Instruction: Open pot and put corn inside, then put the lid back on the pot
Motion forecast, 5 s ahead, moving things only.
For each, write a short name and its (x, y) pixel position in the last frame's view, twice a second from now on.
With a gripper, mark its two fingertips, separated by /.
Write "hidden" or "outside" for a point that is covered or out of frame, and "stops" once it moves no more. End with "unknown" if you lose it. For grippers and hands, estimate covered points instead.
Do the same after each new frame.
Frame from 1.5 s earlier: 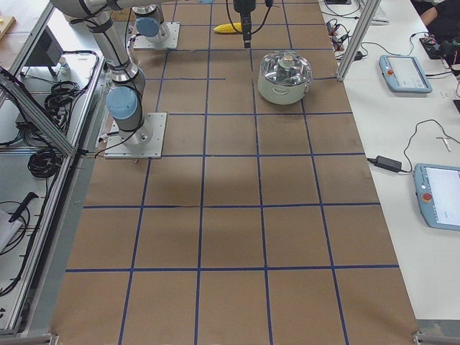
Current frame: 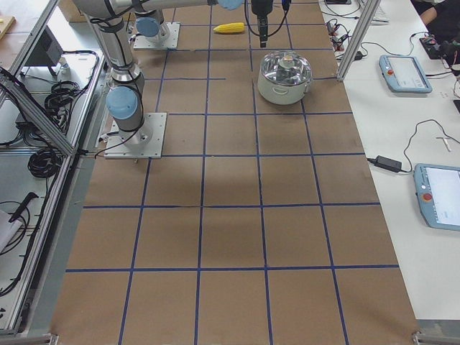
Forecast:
glass pot lid: (285, 67) (285, 67) (285, 67) (285, 67) (285, 67) (285, 67) (285, 67) (286, 66) (289, 60) (281, 54) (264, 48)
left gripper: (263, 47)/(262, 40) (279, 52)/(278, 45) (294, 57)/(293, 50) (297, 62)/(296, 54) (295, 65)/(294, 57) (293, 65)/(292, 58) (292, 64)/(292, 58) (292, 62)/(292, 57) (296, 56)/(295, 51) (288, 49)/(287, 45) (271, 43)/(271, 38)

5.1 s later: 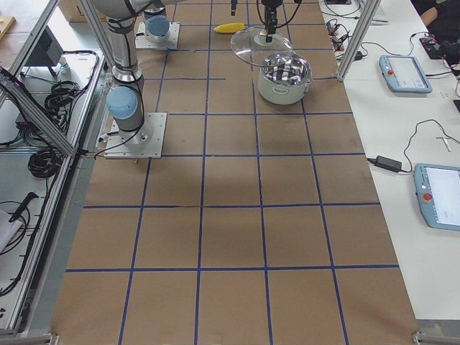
glass pot lid: (262, 47) (245, 53) (233, 57) (230, 56) (229, 56) (231, 54) (231, 54) (231, 54) (231, 54) (235, 53) (242, 52)
yellow corn cob: (229, 28) (229, 28) (230, 28) (231, 27) (236, 26) (248, 24) (262, 35) (276, 47) (281, 56) (282, 64) (284, 72)
left gripper: (269, 42)/(269, 37) (252, 48)/(252, 43) (239, 52)/(239, 47) (235, 52)/(235, 47) (233, 51)/(233, 47) (235, 50)/(234, 45) (235, 50)/(234, 45) (235, 50)/(234, 45) (235, 50)/(234, 45) (239, 49)/(239, 44) (246, 47)/(246, 42)
right gripper: (233, 16)/(234, 11) (234, 25)/(234, 19) (235, 30)/(235, 25) (237, 29)/(237, 23) (242, 27)/(242, 22) (252, 25)/(252, 20) (267, 35)/(267, 31) (283, 47)/(283, 42) (289, 56)/(289, 51) (289, 47)/(289, 42) (287, 25)/(287, 20)

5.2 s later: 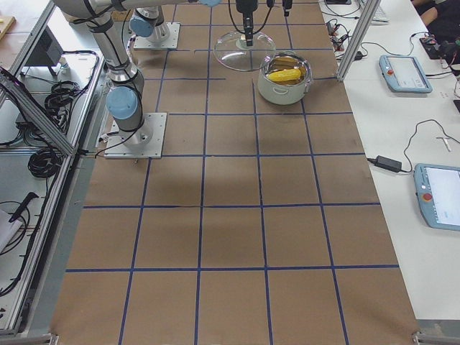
glass pot lid: (244, 51) (261, 55) (278, 59) (283, 62) (285, 65) stops
left gripper: (249, 46)/(249, 42) (267, 50)/(266, 46) (284, 54)/(283, 50) (289, 59)/(288, 54) (290, 63)/(290, 58) (290, 63)/(289, 59) (290, 64)/(289, 59) (291, 64)/(290, 58) (293, 62)/(292, 56) (296, 61)/(295, 54) (293, 58)/(293, 51)

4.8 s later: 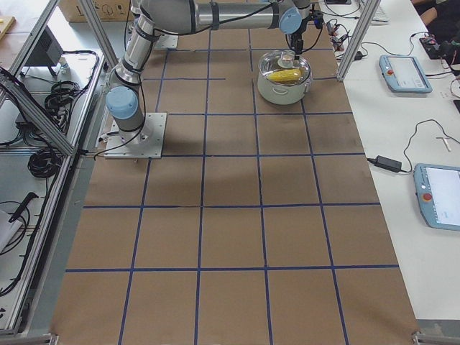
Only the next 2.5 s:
left gripper: (297, 60)/(296, 52) (289, 56)/(288, 49) (281, 53)/(281, 46) (272, 50)/(271, 43) (260, 48)/(259, 40) (248, 45)/(248, 38)

